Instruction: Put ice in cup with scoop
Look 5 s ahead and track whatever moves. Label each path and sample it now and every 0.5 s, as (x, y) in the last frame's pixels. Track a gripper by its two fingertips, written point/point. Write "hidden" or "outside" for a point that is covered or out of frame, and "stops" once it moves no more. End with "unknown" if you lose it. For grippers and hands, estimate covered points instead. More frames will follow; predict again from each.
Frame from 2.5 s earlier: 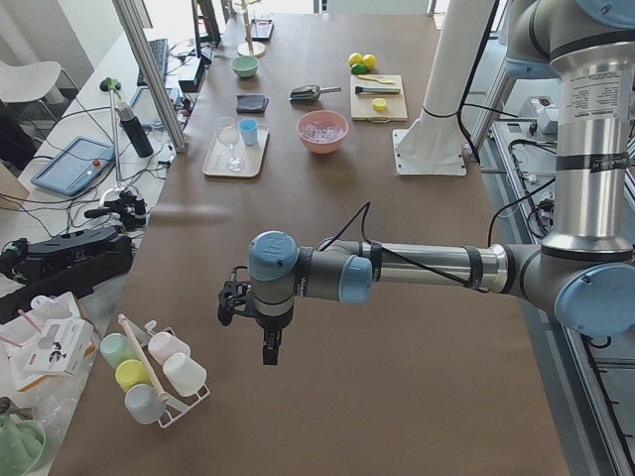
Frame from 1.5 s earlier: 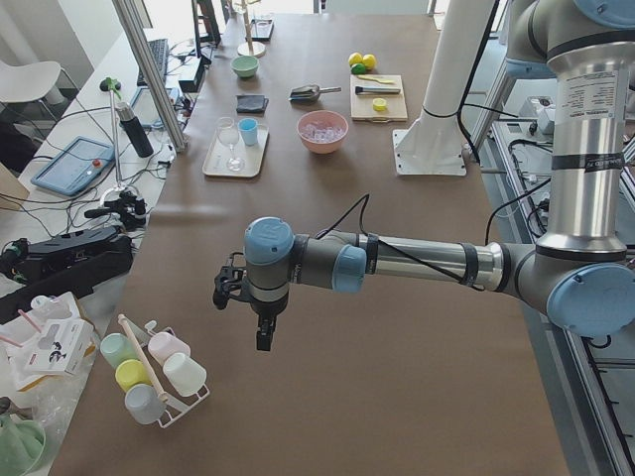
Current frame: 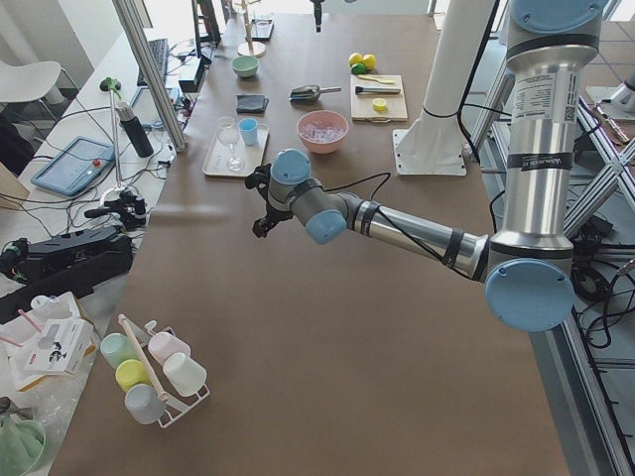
metal scoop: (310, 93) (310, 93) (310, 93) (310, 93) (310, 93) (310, 93) (310, 93) (310, 93) (309, 93) (306, 84) (303, 76)
robot's left gripper: (262, 238)/(286, 221) (282, 201)/(308, 190) (292, 180)/(318, 174) (297, 169)/(323, 165) (298, 163)/(322, 161) (301, 159)/(325, 158) (301, 160)/(324, 160) (300, 159)/(324, 159) (301, 162)/(325, 161) (307, 161)/(330, 161) (308, 161)/(331, 161)
robot's right gripper: (321, 33)/(320, 25) (319, 55)/(320, 46) (327, 77)/(328, 66) (330, 86)/(332, 75) (333, 97)/(334, 86) (334, 99)/(334, 88) (334, 100)/(335, 90) (335, 101)/(335, 92) (335, 102)/(335, 94) (337, 99)/(337, 97) (336, 93)/(336, 91)

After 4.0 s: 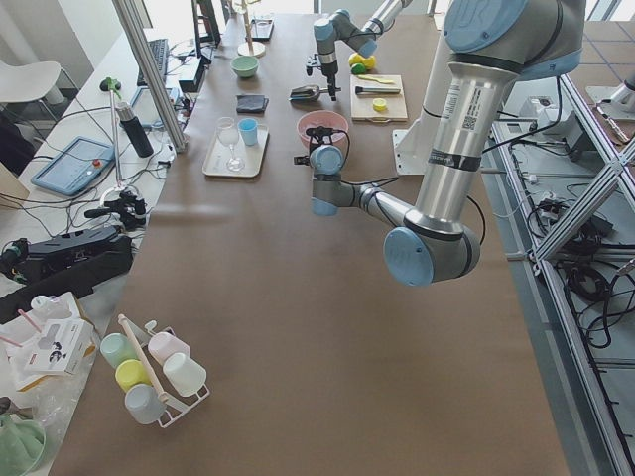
metal scoop: (310, 93) (306, 85) (303, 77) (300, 69) (309, 66) (319, 66) (332, 71) (334, 80) (334, 89) (336, 98) (340, 106)
robot's right gripper: (335, 102)/(335, 95) (336, 99)/(336, 97) (336, 94)/(336, 92) (328, 73)/(327, 70) (333, 65)/(331, 62) (346, 56)/(343, 54) (359, 53)/(355, 51) (357, 60)/(353, 58) (356, 65)/(352, 63) (360, 71)/(355, 69) (362, 76)/(358, 74)

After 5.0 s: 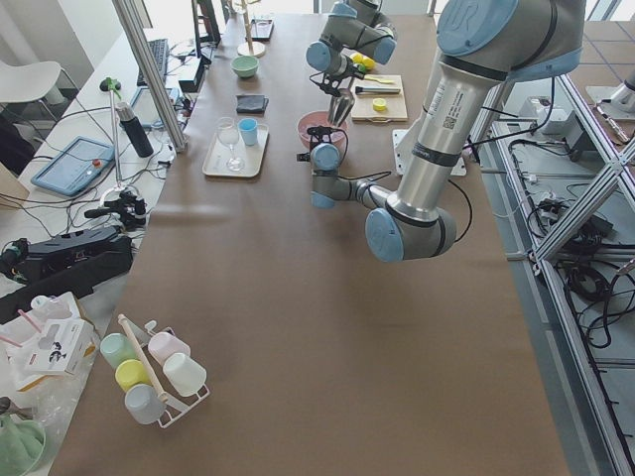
metal scoop: (340, 106) (338, 111) (336, 116) (333, 121) (333, 119) (333, 117) stops
robot's right gripper: (362, 76)/(358, 74) (360, 82)/(355, 80) (357, 89)/(352, 87) (353, 95)/(349, 93) (352, 96)/(348, 94) (351, 98)/(346, 97) (349, 101)/(345, 100) stops

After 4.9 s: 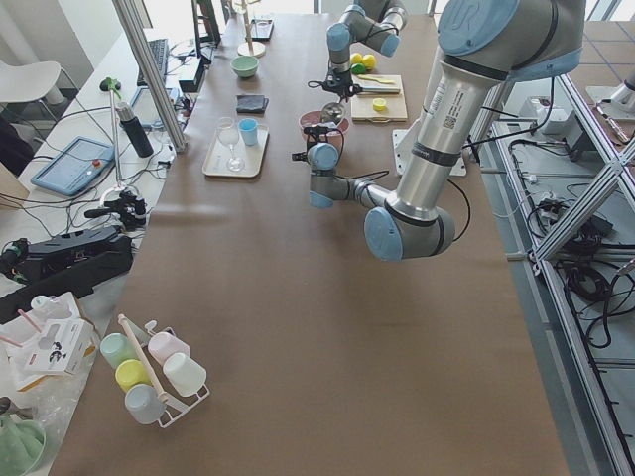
metal scoop: (333, 113) (333, 112) (333, 111) (332, 109) (330, 106) (325, 101) (319, 95) (312, 90) (301, 86) (287, 84) (270, 92)
robot's right gripper: (347, 103)/(343, 102) (348, 101)/(344, 100) (349, 100)/(344, 99) (349, 99)/(345, 98) (346, 96)/(341, 95) (340, 93)/(335, 92) (336, 93)/(331, 91) (335, 91)/(331, 89) (331, 82)/(328, 81) (317, 82)/(314, 80) (299, 89)/(298, 87)

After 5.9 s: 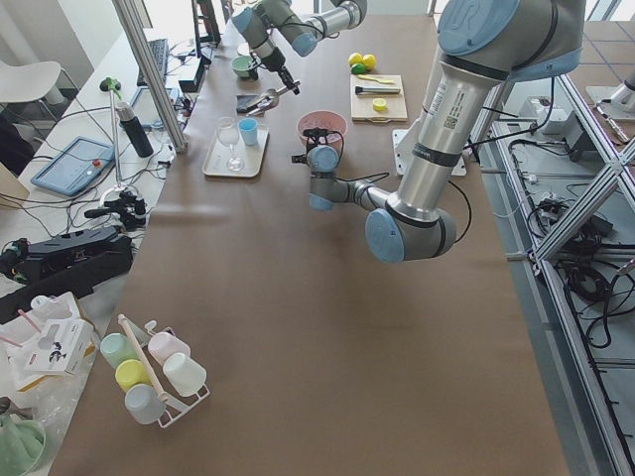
metal scoop: (264, 101) (267, 100) (270, 99) (273, 98) (275, 98) (276, 98) (277, 98) (275, 99) (274, 99) (274, 97) (280, 87)
robot's right gripper: (299, 93)/(298, 91) (304, 91)/(303, 88) (305, 89)/(305, 86) (306, 89)/(306, 86) (307, 89)/(307, 86) (309, 88)/(309, 86) (309, 88)/(310, 86) (307, 87)/(308, 85) (304, 89)/(305, 87) (306, 88)/(306, 87) (312, 80)/(312, 78)

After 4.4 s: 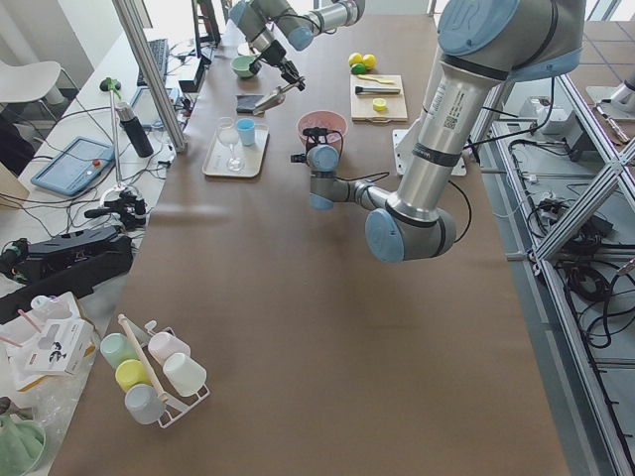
metal scoop: (273, 99) (278, 90) (286, 77) (298, 58) (306, 68) (310, 78) (312, 83) (314, 87) stops
robot's right gripper: (305, 89)/(305, 87) (309, 83)/(309, 81) (324, 65)/(323, 63) (332, 57)/(331, 55) (335, 73)/(335, 71) (342, 88)/(342, 86) (343, 94)/(343, 92) (342, 96)/(342, 94) stops

